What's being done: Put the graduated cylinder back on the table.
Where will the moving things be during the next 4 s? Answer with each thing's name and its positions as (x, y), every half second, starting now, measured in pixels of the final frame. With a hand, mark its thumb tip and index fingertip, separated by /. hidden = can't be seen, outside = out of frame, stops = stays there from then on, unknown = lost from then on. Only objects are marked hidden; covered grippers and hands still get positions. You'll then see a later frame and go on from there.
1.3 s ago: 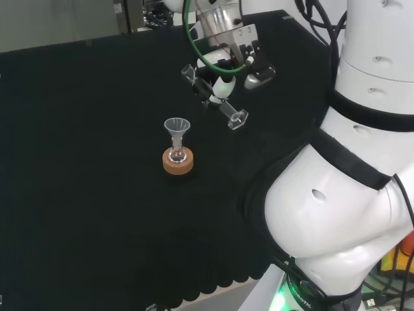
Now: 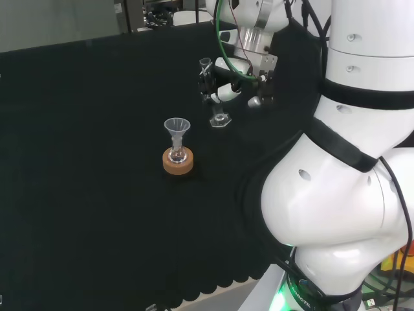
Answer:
robot hand: (207, 99)/(202, 83) (204, 96)/(202, 82) (203, 96)/(201, 82) (202, 99)/(201, 84) (202, 101)/(200, 87) (203, 99)/(196, 87) (204, 96)/(196, 83) (207, 92)/(198, 72) (212, 85)/(204, 59)

